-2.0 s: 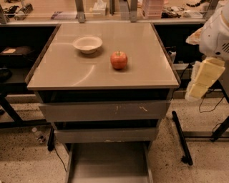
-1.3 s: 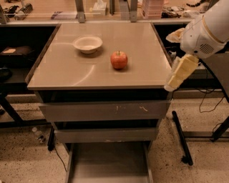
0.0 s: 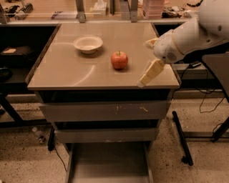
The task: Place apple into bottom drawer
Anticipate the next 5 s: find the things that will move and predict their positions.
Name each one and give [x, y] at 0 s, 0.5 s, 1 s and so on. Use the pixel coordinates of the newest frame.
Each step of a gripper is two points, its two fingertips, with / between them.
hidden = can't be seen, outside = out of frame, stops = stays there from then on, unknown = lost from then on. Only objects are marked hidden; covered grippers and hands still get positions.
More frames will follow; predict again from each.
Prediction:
red apple: [119, 60] [119, 60] [119, 60] [119, 60] [119, 60] [119, 60] [119, 60] [119, 60] [121, 61] [125, 63] [131, 70]
robot gripper: [140, 85]/[144, 44] [131, 80]/[138, 44] [121, 75]/[132, 43] [116, 74]/[128, 46] [112, 72]/[124, 48] [112, 68]/[119, 51] [112, 67]/[116, 54] [113, 67]/[116, 54] [114, 68]/[118, 55] [118, 71]/[122, 57] [124, 78]/[128, 62]

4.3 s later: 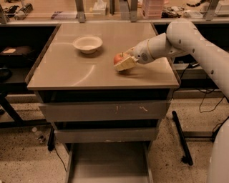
red apple: [122, 61] [129, 68] [136, 74] [141, 85] [142, 108] [140, 115] [137, 129] [135, 146] [137, 154] [140, 157] [136, 158]
robot gripper: [116, 68]/[120, 55] [122, 76]/[126, 60] [128, 84]/[133, 65] [133, 96]/[138, 75] [135, 118]/[140, 98] [132, 124]/[138, 105] [130, 138]/[136, 120] [128, 155]/[134, 138] [130, 162]/[136, 146] [133, 164]/[139, 149] [130, 165]/[135, 150]

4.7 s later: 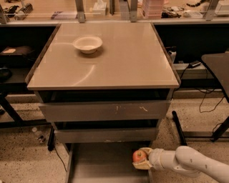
red apple: [140, 157] [134, 158] [128, 159] [127, 159] [128, 160] [127, 160] [123, 163] [118, 166] [116, 167] stops
robot gripper: [133, 164]/[139, 149] [128, 166]/[133, 151] [122, 166]/[127, 151] [121, 166]/[126, 151] [123, 167]/[127, 152] [122, 167]/[127, 153] [118, 170]/[123, 155] [114, 173]/[119, 158] [112, 174]/[117, 159] stops

